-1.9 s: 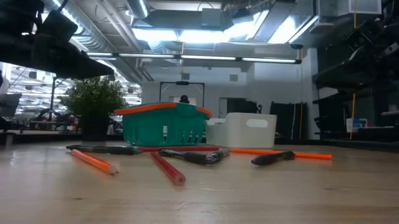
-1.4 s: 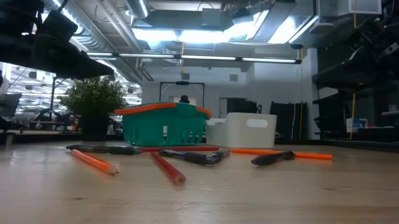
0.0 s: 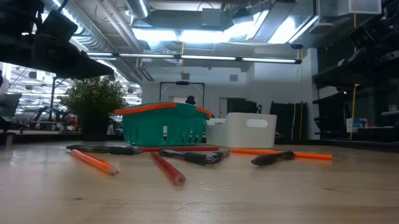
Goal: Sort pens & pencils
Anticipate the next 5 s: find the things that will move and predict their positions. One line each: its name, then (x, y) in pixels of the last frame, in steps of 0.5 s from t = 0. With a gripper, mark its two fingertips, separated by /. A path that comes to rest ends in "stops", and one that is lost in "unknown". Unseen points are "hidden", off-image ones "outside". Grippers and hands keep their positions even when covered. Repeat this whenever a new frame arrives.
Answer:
robot's left gripper: (114, 73)/(112, 72) (114, 73)/(112, 72) (113, 71)/(110, 68) (113, 72)/(110, 69) (117, 63)/(114, 61) (129, 56)/(126, 53) (157, 53)/(155, 50) (166, 55)/(164, 51) (162, 81)/(159, 78) (150, 83)/(146, 80) (142, 89)/(138, 87)
robot's right gripper: (318, 80)/(314, 82) (317, 76)/(314, 78) (317, 76)/(314, 78) (310, 78)/(309, 81) (306, 66)/(305, 69) (289, 58)/(287, 61) (252, 42)/(251, 44) (244, 61)/(243, 64) (244, 85)/(245, 87) (252, 91)/(254, 93) (263, 107)/(266, 113)

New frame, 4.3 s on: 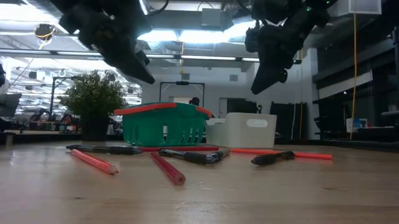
robot's left gripper: (153, 82)/(149, 79) (145, 86)/(142, 84) stops
robot's right gripper: (253, 91)/(254, 93) (256, 96)/(259, 101) (270, 127)/(272, 130) (278, 134)/(281, 136) (280, 148)/(281, 149) (278, 159)/(279, 158) (279, 160)/(280, 159) (281, 160)/(281, 160) (281, 161)/(281, 160) (283, 162)/(284, 162) (279, 157)/(279, 157)

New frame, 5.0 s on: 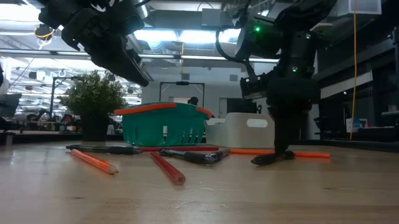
orange pencil: (276, 153) (257, 138) (233, 119) (236, 137) (239, 151) (239, 151) (239, 151) (239, 151) (238, 151) (235, 152) (229, 151)
robot's left gripper: (147, 84)/(143, 82) (147, 84)/(143, 82) (155, 79)/(152, 78) (155, 82)/(152, 80) (153, 73)/(150, 71) (153, 74)/(149, 72) (150, 80)/(147, 78) stops
robot's right gripper: (279, 157)/(279, 157) (260, 139)/(260, 139) (237, 119)/(237, 119) (232, 116)/(232, 116) (232, 117)/(233, 118) (234, 127)/(235, 128) (246, 157)/(246, 156) (248, 160)/(247, 160) (247, 161)/(247, 160) (247, 161)/(247, 160) (240, 155)/(240, 155)

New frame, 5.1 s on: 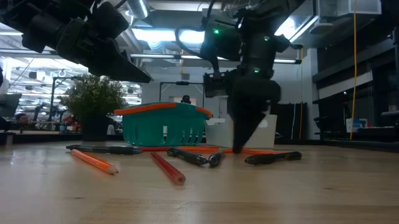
orange pencil: (228, 151) (216, 136) (204, 116) (192, 96) (186, 84) (178, 70) (171, 59) (165, 54) (160, 48) stops
robot's left gripper: (150, 80)/(147, 78) (150, 79)/(147, 78) (143, 73)/(140, 72) (132, 71)/(130, 70) (126, 58)/(124, 57) (120, 47)/(117, 44) (124, 42)/(121, 39) (132, 44)/(131, 41) (136, 44)/(135, 41) (153, 39)/(151, 36) (154, 40)/(154, 39)
robot's right gripper: (232, 151)/(232, 151) (223, 137)/(223, 137) (212, 118)/(212, 118) (199, 96)/(200, 97) (193, 87)/(193, 88) (184, 71)/(184, 72) (178, 61)/(178, 61) (174, 58)/(174, 59) (167, 52)/(167, 52) stops

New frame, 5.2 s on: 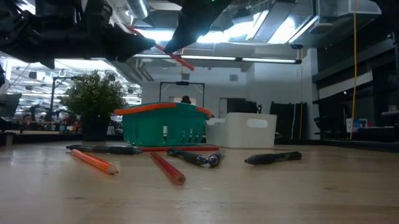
orange pencil: (159, 47) (160, 56) (165, 71) (157, 77) (158, 91) (153, 100) (153, 107) (153, 109) (153, 109) hidden hidden
robot's left gripper: (155, 43)/(155, 42) (156, 51)/(156, 51) (169, 71)/(169, 71) (156, 77)/(156, 76) (159, 94)/(159, 94) (153, 102)/(153, 102) (153, 112)/(152, 112) (156, 111)/(155, 111) (155, 111)/(155, 111) (155, 111)/(154, 111) (159, 86)/(158, 84)
robot's right gripper: (169, 54)/(169, 54) (196, 74)/(198, 74) (232, 109)/(232, 108) (241, 120)/(240, 118) (240, 121)/(240, 119) (240, 121)/(239, 119) (240, 121)/(239, 119) (240, 121)/(239, 118) (240, 121)/(239, 118) (240, 121)/(239, 118) (237, 114)/(237, 112)

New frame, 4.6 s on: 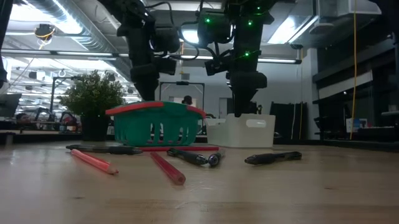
robot's left gripper: (153, 111)/(152, 111) (161, 74)/(160, 72) (160, 46)/(159, 44) (163, 43)/(159, 39) (174, 80)/(172, 77) (182, 104)/(182, 102) (178, 131)/(178, 131) (178, 134)/(178, 133) (181, 123)/(180, 124) (184, 140)/(183, 142) (179, 130)/(179, 132)
robot's right gripper: (240, 121)/(239, 118) (235, 106)/(235, 104) (242, 74)/(242, 75) (249, 76)/(247, 79) (248, 79)/(248, 82) (249, 80)/(248, 82) (251, 86)/(252, 86) stops

